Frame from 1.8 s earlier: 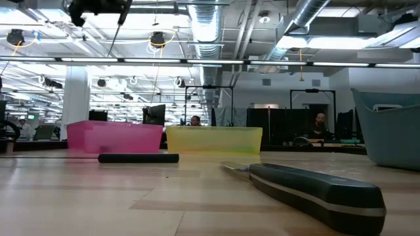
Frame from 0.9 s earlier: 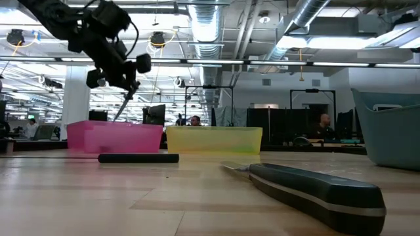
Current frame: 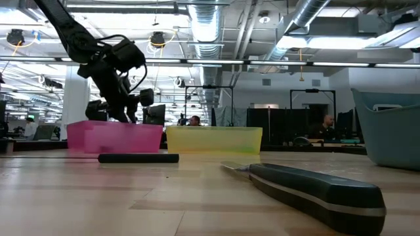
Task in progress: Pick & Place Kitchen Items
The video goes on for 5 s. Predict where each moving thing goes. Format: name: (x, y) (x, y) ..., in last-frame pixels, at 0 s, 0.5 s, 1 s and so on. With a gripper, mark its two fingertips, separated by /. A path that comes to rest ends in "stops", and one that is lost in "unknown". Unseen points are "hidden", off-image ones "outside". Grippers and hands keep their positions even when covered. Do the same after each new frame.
robot's left gripper: (132, 122)/(134, 122) (126, 127)/(128, 126) (124, 132)/(127, 131) (124, 132)/(128, 132) (122, 133)/(135, 131) (133, 107)/(144, 103) (148, 87)/(157, 80) (157, 77)/(164, 65) (154, 58)/(155, 40) (137, 34)/(129, 5) (137, 93)/(129, 77)

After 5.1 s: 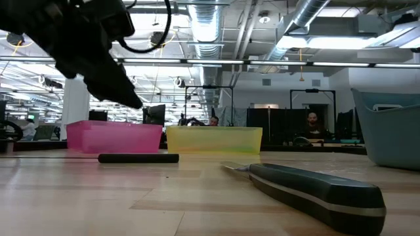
serrated black-handled knife: (108, 158) (108, 158) (108, 158) (108, 158) (108, 158) (108, 158) (108, 158) (105, 156) (111, 106) (117, 46) (117, 14)
robot's left gripper: (139, 101)/(131, 88) (142, 119)/(135, 111) (144, 120)/(138, 113) (143, 125)/(138, 120) (148, 124)/(144, 121) (146, 140)/(143, 141) (137, 166)/(134, 170) (135, 163)/(135, 163) (152, 103)/(152, 102) (159, 39)/(160, 36) (156, 7)/(156, 3)

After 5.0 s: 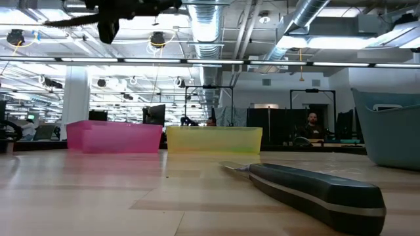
serrated black-handled knife: (117, 14) hidden hidden hidden hidden (110, 52) (117, 85) (118, 108) (112, 123) (108, 136) hidden
robot's left gripper: (156, 7)/(156, 3) outside outside outside (121, 5)/(123, 2) (120, 44)/(123, 43) (128, 73)/(131, 72) (130, 101)/(133, 100) (123, 115)/(126, 115) (123, 126)/(126, 126) (121, 129)/(128, 129)

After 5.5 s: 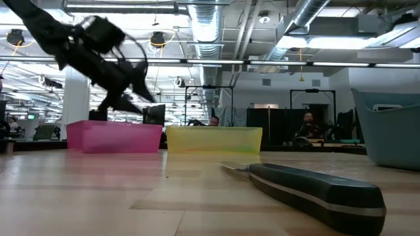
knife with silver-striped black handle: (310, 193) (310, 193) (310, 193) (310, 193) (309, 195) (281, 187) (166, 165) stops
robot's left gripper: (145, 114)/(155, 105) (159, 34)/(157, 13) (145, 1)/outside (145, 1)/outside outside outside outside (145, 8)/outside (152, 65)/(143, 49) (183, 94)/(162, 83) (175, 153)/(143, 151)
robot's right gripper: outside outside (247, 12)/(261, 35) (239, 93)/(266, 108) (268, 167)/(299, 172) (253, 183)/(275, 184) (158, 150)/(176, 157) (152, 85)/(164, 97) outside outside outside

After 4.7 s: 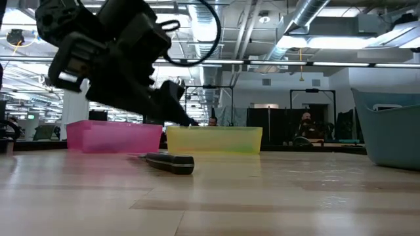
knife with silver-striped black handle: (165, 162) (165, 162) (162, 123) (159, 92) hidden hidden (133, 66) (129, 104) (111, 129) (110, 138) (108, 147)
robot's left gripper: (185, 118)/(157, 111) (173, 173)/(142, 177) (166, 176)/(160, 177) (195, 54)/(193, 49) outside outside (142, 59)/(146, 59) (135, 101)/(139, 101) (119, 122)/(123, 122) (121, 124)/(125, 124) (124, 130)/(134, 128)

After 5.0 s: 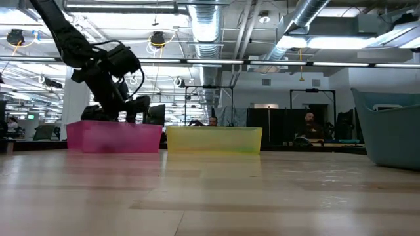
robot's left gripper: (124, 130)/(134, 128) (147, 80)/(156, 68) (122, 2)/(122, 2) (117, 13)/(117, 13) (124, 29)/(124, 29) (119, 49)/(119, 49) stops
robot's right gripper: outside outside outside outside outside outside (345, 22)/(345, 22) (340, 34)/(340, 34) (336, 49)/(336, 49) (329, 54)/(329, 55) (329, 54)/(328, 55)

